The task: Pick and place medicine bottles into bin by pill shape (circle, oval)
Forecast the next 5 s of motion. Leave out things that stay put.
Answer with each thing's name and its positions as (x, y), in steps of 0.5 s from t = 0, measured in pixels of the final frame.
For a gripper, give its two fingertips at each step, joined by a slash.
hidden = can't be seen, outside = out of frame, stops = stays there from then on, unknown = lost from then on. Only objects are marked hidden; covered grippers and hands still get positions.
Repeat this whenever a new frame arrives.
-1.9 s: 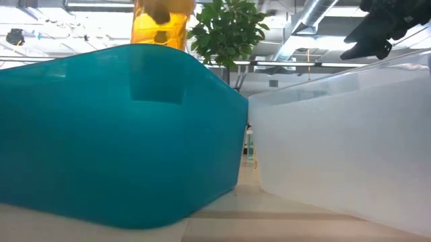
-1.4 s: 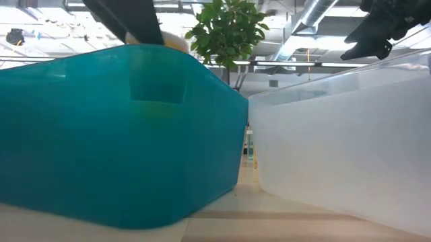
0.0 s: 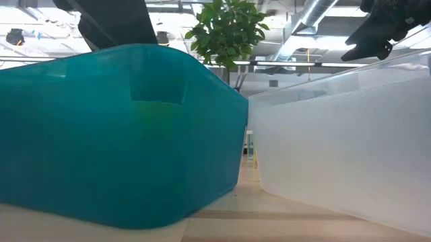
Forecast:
orange pill bottle: (155, 108) (148, 114) (145, 119) (145, 121) hidden hidden hidden hidden hidden hidden hidden
robot's left gripper: (177, 64)/(184, 49) (163, 61)/(170, 48) (168, 68)/(172, 51) (166, 76)/(165, 62) (161, 82)/(155, 71) (158, 85)/(149, 65) (174, 57)/(174, 25) (183, 11)/outside (213, 30)/(230, 13) (231, 81)/(244, 77) (227, 102)/(239, 99)

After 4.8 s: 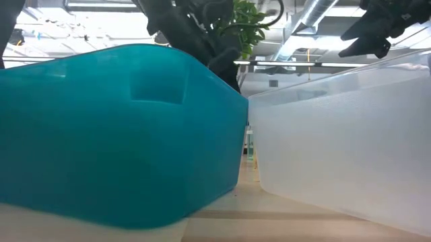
robot's left gripper: (234, 96)/(246, 94) (227, 83)/(240, 78) (219, 94)/(231, 90) (220, 95)/(232, 91) (223, 100)/(235, 97) (221, 104)/(231, 101) (222, 111)/(233, 111) (222, 115)/(228, 115) (220, 115)/(229, 115) (220, 115)/(229, 115) (224, 121)/(233, 121)

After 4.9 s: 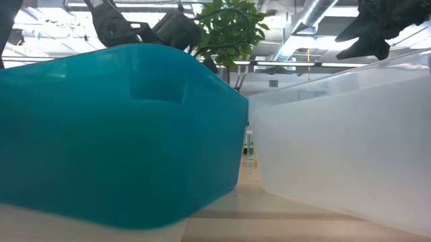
clear bottle with red pills: hidden hidden hidden (215, 42) (210, 29) (217, 51) hidden hidden hidden hidden hidden
robot's left gripper: (223, 116)/(233, 116) (223, 121)/(233, 121) (225, 121)/(229, 121) (228, 69)/(233, 66) outside (245, 30)/(251, 15) (227, 63)/(234, 55) (227, 70)/(231, 63) (240, 73)/(241, 65) (242, 76)/(242, 68) (234, 27)/(240, 17)
robot's right gripper: (335, 42)/(337, 56) (335, 42)/(337, 56) (335, 42)/(337, 57) (335, 42)/(337, 57) (336, 45)/(338, 59) (340, 51)/(342, 64) stops

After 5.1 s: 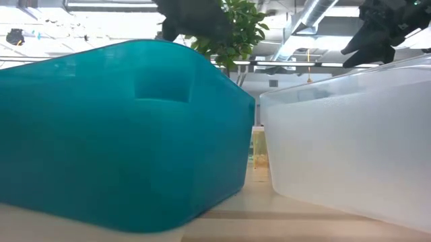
yellow pill bottle: (263, 147) (263, 147) (263, 147) (263, 147) (263, 147) (263, 147) (263, 147) (263, 147) (263, 147) (274, 120) (285, 93)
robot's left gripper: (232, 27)/(238, 18) (234, 30)/(241, 10) (233, 15)/outside (210, 4)/outside (204, 11)/outside (248, 75)/(254, 67) (264, 103)/(274, 99) (262, 114)/(272, 112) (261, 119)/(271, 118) (265, 119)/(268, 118) (284, 92)/(288, 91)
robot's right gripper: (341, 53)/(343, 65) (338, 63)/(340, 74) (329, 65)/(331, 77) (302, 76)/(305, 86) (278, 82)/(283, 92) (298, 26)/(300, 43) (313, 20)/(313, 39) stops

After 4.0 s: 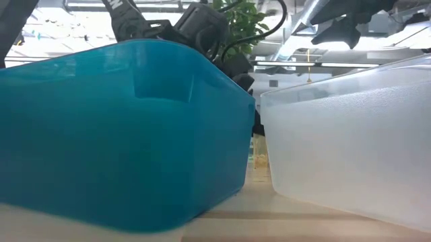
yellow pill bottle: (263, 147) (274, 120) (285, 93) (296, 67) (335, 3) hidden hidden hidden hidden hidden hidden
translucent white plastic bin: (358, 143) (358, 143) (358, 143) (358, 143) (358, 143) (358, 143) (357, 138) (356, 133) (356, 139) (356, 143) (356, 143)
robot's left gripper: (261, 119)/(271, 118) (265, 119)/(268, 118) (284, 92)/(288, 91) (301, 46)/(307, 42) outside (405, 36)/(424, 27) (385, 91)/(400, 87) (374, 97)/(400, 92) (376, 90)/(406, 83) (364, 38)/(398, 21) (301, 61)/(332, 48)
robot's right gripper: (313, 22)/(314, 40) (313, 22)/(314, 40) (314, 23)/(314, 41) (317, 29)/(317, 46) (322, 44)/(324, 58) (325, 49)/(328, 63) (325, 49)/(328, 63) (325, 49)/(328, 63) (326, 49)/(328, 63) (327, 46)/(329, 59) (336, 31)/(336, 47)

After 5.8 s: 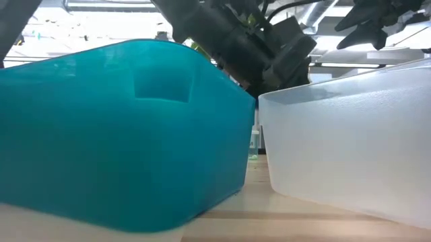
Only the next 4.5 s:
orange pill bottle: hidden hidden hidden hidden hidden (299, 24) hidden (384, 12) (377, 49) (371, 86)
robot's left gripper: (299, 104)/(319, 101) (301, 106)/(315, 104) (303, 112)/(318, 110) (305, 114)/(315, 113) (304, 103)/(312, 102) (297, 11)/(307, 1) outside outside (357, 30)/(378, 19) (351, 61)/(370, 55)

